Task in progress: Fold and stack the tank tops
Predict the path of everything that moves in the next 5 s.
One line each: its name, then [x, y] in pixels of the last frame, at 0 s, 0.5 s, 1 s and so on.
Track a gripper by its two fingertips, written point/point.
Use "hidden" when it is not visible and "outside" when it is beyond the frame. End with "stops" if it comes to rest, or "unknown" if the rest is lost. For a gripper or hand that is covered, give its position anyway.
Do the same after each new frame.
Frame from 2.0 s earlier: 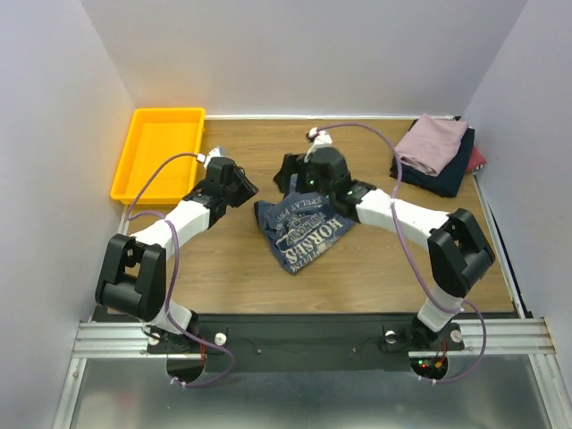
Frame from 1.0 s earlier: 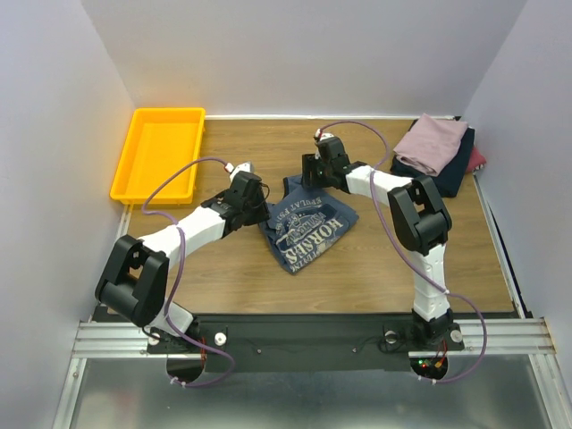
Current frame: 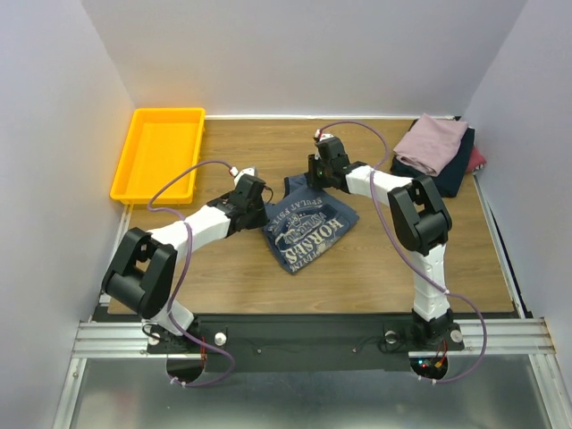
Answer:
blue printed tank top: [307, 223] [307, 221] [300, 213] [278, 207] [278, 207] [278, 207] [278, 207] [288, 213] [296, 216] stops
robot's left gripper: [264, 221]/[265, 220] [268, 212]/[268, 212] [262, 205]/[262, 205] [233, 210]/[233, 210] [231, 213]/[236, 209] [221, 191]/[227, 186] [262, 206]/[262, 206] [291, 228]/[291, 228] [292, 212]/[292, 212] [273, 227]/[273, 227] [277, 225]/[277, 225]
robot's right gripper: [308, 181]/[313, 181] [322, 168]/[322, 168] [322, 164]/[322, 164] [296, 163]/[300, 163] [291, 151]/[315, 151] [319, 179]/[336, 183] [317, 203]/[329, 206] [326, 172]/[338, 177] [328, 188]/[349, 196] [314, 204]/[330, 208] [314, 209]/[317, 210]

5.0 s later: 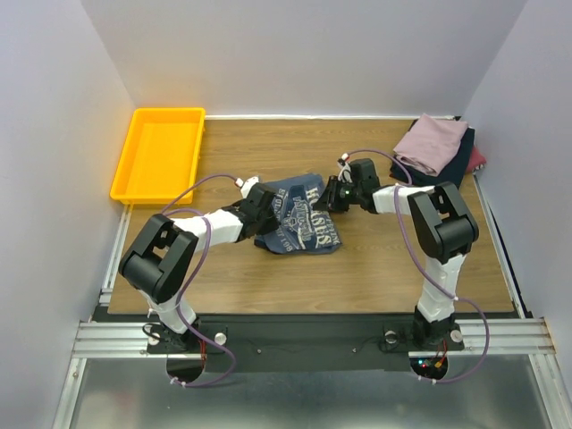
blue printed tank top: [298, 215] [313, 199] [350, 176] [375, 159] [394, 149] [412, 147] [421, 147] [421, 149] stops
robot's left gripper: [277, 225]/[277, 225] [283, 206]/[283, 206] [278, 183]/[278, 183] [275, 186]/[275, 186] [278, 190]/[278, 190] [280, 194]/[280, 194] [281, 197]/[281, 197] [283, 196]/[283, 196] [283, 198]/[283, 198] [282, 192]/[282, 192] [272, 179]/[273, 179]
robot's right gripper: [314, 209]/[317, 210] [338, 194]/[339, 194] [373, 168]/[374, 168] [399, 138]/[400, 138] [417, 130]/[418, 130] [437, 128]/[438, 127] [449, 140]/[459, 140] [440, 125]/[469, 134] [432, 186]/[437, 189] [425, 160]/[446, 178] [345, 188]/[371, 193]

